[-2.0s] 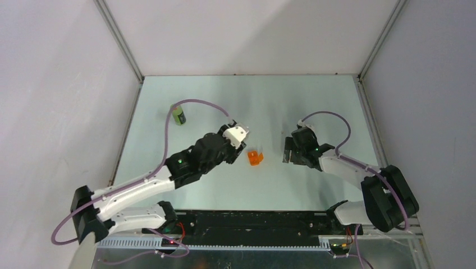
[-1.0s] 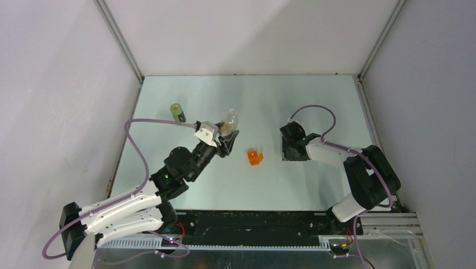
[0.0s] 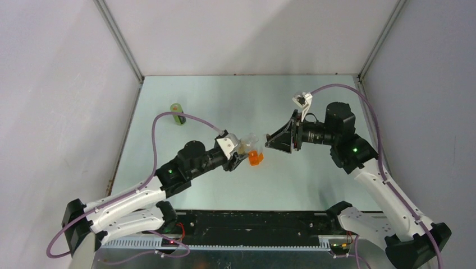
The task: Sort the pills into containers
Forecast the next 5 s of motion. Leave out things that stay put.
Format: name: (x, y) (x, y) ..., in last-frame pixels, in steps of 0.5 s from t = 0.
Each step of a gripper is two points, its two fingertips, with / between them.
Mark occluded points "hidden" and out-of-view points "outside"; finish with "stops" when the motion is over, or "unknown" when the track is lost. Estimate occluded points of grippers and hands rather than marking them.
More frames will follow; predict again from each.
clear pill bottle: (251, 144) (250, 147) (250, 150) (250, 150) (249, 151) (245, 150) (245, 148) (246, 148) (249, 149) (252, 154) (253, 157)
small brown bottle cap: (268, 138) (263, 141) (260, 143) (258, 142) (256, 144) hidden hidden hidden (257, 140) (261, 148) (262, 151)
robot's left gripper: (242, 143)/(248, 153) (245, 147)/(250, 158) (245, 149)/(250, 160) (244, 149)/(250, 161) (243, 151)/(249, 162) (241, 148)/(247, 158) (240, 146)/(246, 156) (243, 141)/(250, 151) (246, 147)/(252, 157) (250, 154)/(254, 166) (250, 156)/(253, 168)
robot's right gripper: (266, 143)/(268, 138) (259, 147)/(262, 143) (258, 147)/(261, 143) (256, 147)/(260, 143) (255, 152)/(258, 147) (248, 145)/(253, 143) (247, 140)/(253, 141) (239, 133)/(253, 135) (252, 145)/(261, 130) (256, 150)/(260, 136) (256, 130)/(267, 122)

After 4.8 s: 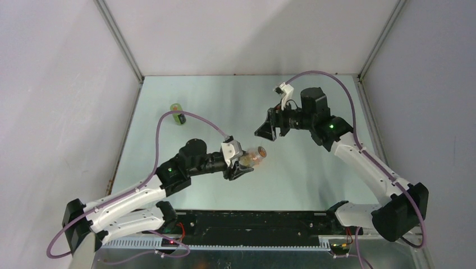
clear pill bottle: (253, 157) (254, 156) (254, 156) (254, 156) (254, 156) (252, 152) (250, 147) (252, 147) (254, 152) (255, 157) (251, 155)
small brown bottle cap: (262, 152) (263, 151) (263, 150) (264, 150) (264, 150) (262, 145) hidden (262, 140) (263, 146) (264, 150) hidden
robot's left gripper: (250, 156)/(253, 168) (250, 155)/(254, 167) (252, 156)/(256, 168) (251, 156)/(255, 168) (251, 155)/(255, 167) (252, 152)/(256, 165) (247, 144)/(252, 155) (249, 144)/(254, 156) (254, 155)/(257, 167) (254, 156)/(257, 168) (249, 154)/(253, 165)
robot's right gripper: (255, 133)/(264, 124) (264, 148)/(267, 130) (262, 157)/(262, 144) (256, 143)/(262, 133) (261, 148)/(266, 132) (260, 153)/(263, 143) (250, 137)/(256, 135) (261, 135)/(272, 125) (264, 157)/(267, 140) (261, 156)/(263, 145) (255, 148)/(260, 142)

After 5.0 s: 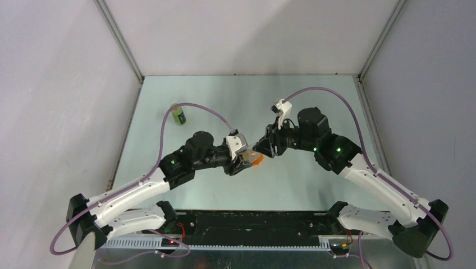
clear pill bottle: (251, 155) (256, 151) (255, 154) (254, 157) (253, 153) (252, 150) (252, 147) (260, 145) (297, 146) (297, 146) hidden
small brown bottle cap: hidden (265, 146) (265, 148) (265, 150) (263, 146) (261, 142) (259, 138) hidden hidden hidden hidden
robot's left gripper: (248, 153)/(253, 164) (251, 150)/(255, 162) (254, 154)/(257, 166) (254, 156)/(257, 169) (246, 151)/(251, 162) (247, 146)/(252, 157) (249, 145)/(255, 156) (240, 136)/(254, 155) (221, 130)/(241, 141) (215, 132)/(236, 138) (218, 143)/(236, 143)
robot's right gripper: (254, 146)/(259, 141) (257, 128)/(271, 126) (260, 157)/(267, 142) (263, 157)/(266, 149) (251, 144)/(258, 141) (256, 131)/(271, 127) (247, 150)/(256, 142) (264, 132)/(273, 130) (295, 143)/(306, 144) (290, 141)/(307, 144) (271, 146)/(287, 143)

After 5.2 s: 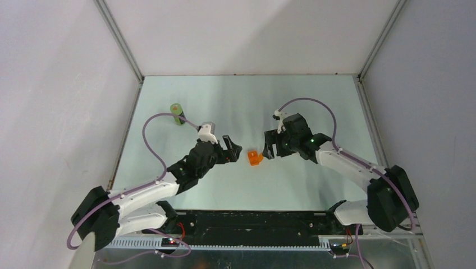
orange pill box: (255, 158) (255, 158) (254, 157) (253, 156) (251, 152) (249, 148) (249, 146) (250, 143) (249, 140) stops
robot's left gripper: (223, 148)/(240, 146) (228, 151)/(241, 147) (234, 154)/(244, 150) (237, 156)/(246, 151) (239, 148)/(246, 144) (241, 143)/(246, 140) (245, 142)/(245, 141) (245, 141)/(246, 140) (244, 133)/(244, 133) (246, 131)/(246, 130) (247, 130)/(247, 130)
robot's right gripper: (264, 154)/(278, 150) (257, 155)/(263, 153) (260, 156)/(260, 156) (259, 153)/(259, 153) (256, 143)/(256, 143) (255, 144)/(256, 144) (253, 145)/(259, 144) (269, 130)/(277, 131) (258, 139)/(266, 141) (249, 139)/(255, 142) (246, 141)/(249, 142)

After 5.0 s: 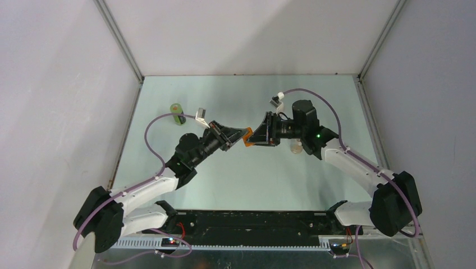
orange pill box: (248, 137) (248, 136) (248, 136) (248, 134) (248, 135) (248, 137) (248, 136) (247, 134) (248, 128) (248, 127) (250, 136)
robot's left gripper: (247, 131)/(247, 130) (246, 130)/(247, 130) (246, 130)/(247, 130) (246, 129)/(247, 129) (246, 129)/(246, 128) (246, 130)/(246, 129) (246, 130)/(246, 129) (245, 131)/(247, 125) (248, 134)/(249, 130) (250, 133)/(250, 132) (251, 142)/(252, 140)
robot's right gripper: (246, 141)/(249, 142) (246, 141)/(248, 142) (246, 141)/(248, 142) (244, 142)/(245, 143) (244, 138)/(247, 142) (250, 134)/(251, 136) (249, 135)/(249, 137) (249, 134)/(250, 136) (250, 127)/(250, 130) (250, 127)/(250, 130) (246, 127)/(255, 132)

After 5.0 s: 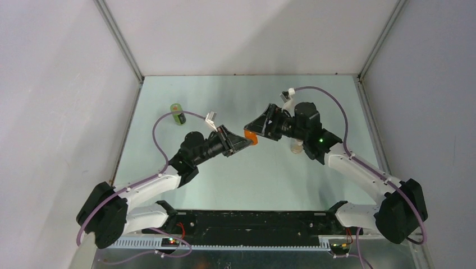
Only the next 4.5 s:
orange pill box: (251, 137) (251, 140) (252, 141) (251, 140) (251, 137) (252, 138) (252, 140) (253, 142) (254, 150) (254, 158)
robot's left gripper: (251, 142)/(252, 141) (251, 146)/(252, 145) (250, 145)/(252, 144) (251, 144)/(252, 144) (248, 142)/(249, 142) (247, 142)/(249, 141) (247, 141)/(248, 141) (234, 144)/(245, 139) (192, 130)/(211, 122) (177, 136)/(196, 127)
robot's right gripper: (245, 127)/(254, 131) (242, 136)/(255, 136) (246, 135)/(253, 135) (248, 133)/(253, 136) (259, 131)/(263, 132) (260, 130)/(266, 132) (257, 131)/(258, 131) (258, 136)/(258, 136) (257, 152)/(257, 152) (255, 152)/(263, 153)

